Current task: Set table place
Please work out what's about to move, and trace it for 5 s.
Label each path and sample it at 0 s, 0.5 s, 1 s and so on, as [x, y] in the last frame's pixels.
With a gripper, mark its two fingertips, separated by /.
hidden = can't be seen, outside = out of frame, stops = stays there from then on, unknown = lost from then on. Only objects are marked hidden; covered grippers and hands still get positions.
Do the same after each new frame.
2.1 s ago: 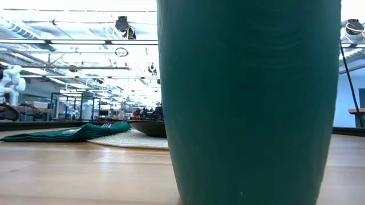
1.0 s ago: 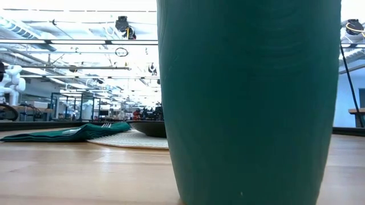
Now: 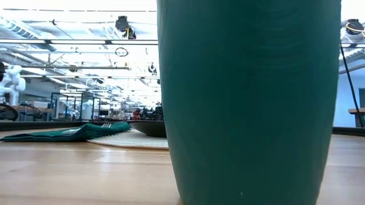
robot's left gripper: outside outside outside outside outside outside outside outside outside [130, 6]/[136, 5] [120, 10]/[126, 12]
robot's right gripper: outside outside outside outside outside outside outside outside outside [227, 57]/[228, 57] [241, 101]/[242, 101]

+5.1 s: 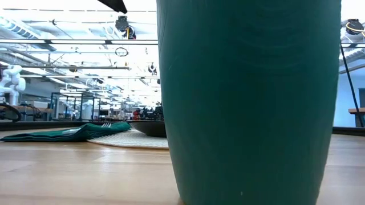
green cup: [249, 96] [249, 96] [249, 96] [249, 96] [249, 96] [249, 96] [249, 96] [249, 96] [249, 96] [249, 96] [251, 78]
robot's left gripper: [120, 11]/[126, 13] [119, 18]/[125, 20] [119, 18]/[125, 20] [119, 18]/[125, 20] [119, 18]/[125, 20] [119, 18]/[125, 20] [119, 18]/[125, 20] [121, 20]/[126, 20] [122, 22]/[126, 21] [122, 23]/[124, 23] [119, 25]/[121, 25]
robot's right gripper: [244, 108]/[245, 108] [243, 127]/[244, 127] [237, 140]/[237, 140] [237, 141]/[239, 142] [237, 142]/[240, 143] [234, 140]/[242, 142] [241, 111]/[246, 113] [236, 79]/[236, 79] [236, 29]/[236, 29] outside/[239, 15] [255, 52]/[267, 89]

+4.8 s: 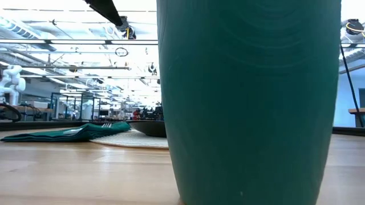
green cup: [249, 96] [254, 51] [249, 35] [225, 74] [213, 98] [209, 110] [206, 110] [207, 112] stops
robot's left gripper: [119, 25]/[121, 25] [118, 26]/[119, 27] [119, 25]/[121, 25] [121, 24]/[123, 23] [121, 24]/[123, 24] [121, 24]/[123, 24] [121, 24]/[123, 24] [120, 25]/[123, 24] [119, 26]/[122, 25] [130, 15]/[133, 12] outside
robot's right gripper: outside/[263, 43] [282, 144]/[285, 147] [258, 34]/[258, 34] [222, 80]/[222, 80] [213, 112]/[213, 112] [216, 119]/[216, 119] [214, 115]/[214, 115] [217, 113]/[220, 112] [212, 75]/[215, 75] [194, 22]/[198, 25] outside

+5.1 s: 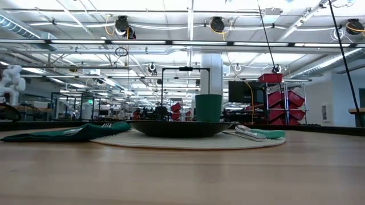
robot's left gripper: outside outside outside [108, 3]/outside [100, 10]/outside [97, 37]/[88, 24] [94, 54]/[84, 43] [90, 48]/[79, 38] [88, 45]/[75, 35] stops
robot's right gripper: outside outside/[224, 1] [273, 41]/[270, 47] [284, 26]/[278, 32] [300, 28]/[292, 34] [317, 30]/[305, 37] [299, 49]/[292, 54] stops

